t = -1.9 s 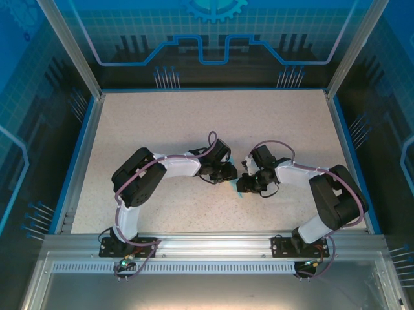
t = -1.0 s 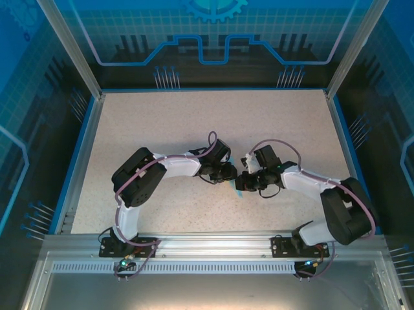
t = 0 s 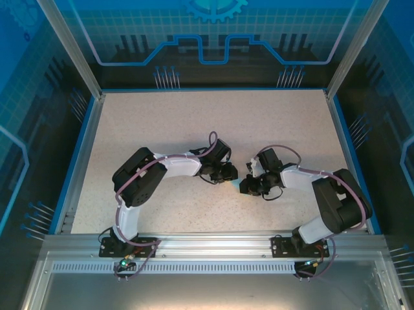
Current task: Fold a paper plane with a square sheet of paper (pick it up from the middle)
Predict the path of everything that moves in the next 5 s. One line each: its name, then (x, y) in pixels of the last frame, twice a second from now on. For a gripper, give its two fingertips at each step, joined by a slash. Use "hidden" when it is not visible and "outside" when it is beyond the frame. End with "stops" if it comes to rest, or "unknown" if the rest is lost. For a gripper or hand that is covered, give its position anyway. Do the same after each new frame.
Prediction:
robot's left gripper: (231, 179)/(235, 178) (231, 178)/(236, 177) (231, 178)/(235, 177) (230, 177)/(236, 176) (230, 175)/(235, 174) (231, 173)/(236, 172) (231, 173)/(236, 171) (229, 171)/(235, 169) (228, 166)/(233, 164) stops
robot's right gripper: (239, 191)/(241, 192) (238, 184)/(245, 185) (238, 185)/(245, 185) (242, 185)/(244, 185) (240, 185)/(244, 185) (235, 181)/(243, 182) (237, 182)/(243, 183) (239, 183)/(243, 183) (239, 183)/(243, 183) (238, 182)/(244, 182) (232, 175)/(234, 175)

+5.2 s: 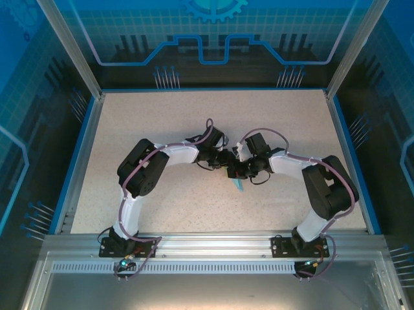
robot's left gripper: (229, 165)/(234, 164) (229, 165)/(234, 164) (227, 160)/(232, 159) (225, 153)/(231, 152) (220, 140)/(226, 138) (223, 161)/(228, 159) (226, 160)/(231, 158) (227, 163)/(232, 161) (225, 157)/(230, 155) (225, 156)/(231, 154) (221, 150)/(228, 147)

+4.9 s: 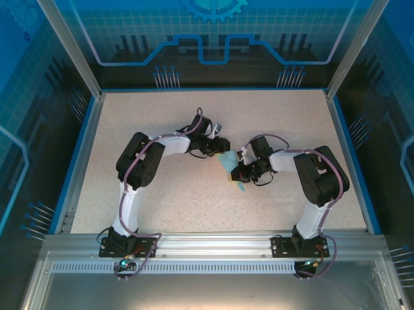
robot's left gripper: (223, 152)/(229, 150) (219, 146)/(227, 144) (217, 160)/(225, 158) (218, 155)/(225, 154) (221, 158)/(228, 156) (225, 161)/(232, 158) (228, 159)/(234, 157) (225, 156)/(232, 154) (224, 151)/(230, 149) (214, 146)/(221, 144) (223, 161)/(227, 159)

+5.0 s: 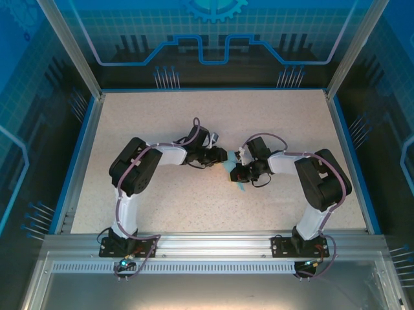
robot's left gripper: (223, 161)/(227, 159) (223, 160)/(227, 159) (223, 160)/(227, 159) (232, 158)/(237, 157) (240, 162)/(244, 161) (234, 168)/(239, 166) (232, 163)/(235, 162) stops
robot's right gripper: (231, 181)/(231, 181) (234, 184)/(235, 184) (237, 184)/(238, 184) (235, 184)/(236, 184) (235, 184)/(236, 184) (235, 184)/(235, 184) (235, 184)/(235, 184) (234, 185)/(235, 185) (237, 188)/(237, 188) (241, 195)/(243, 195) (242, 193)/(243, 194)

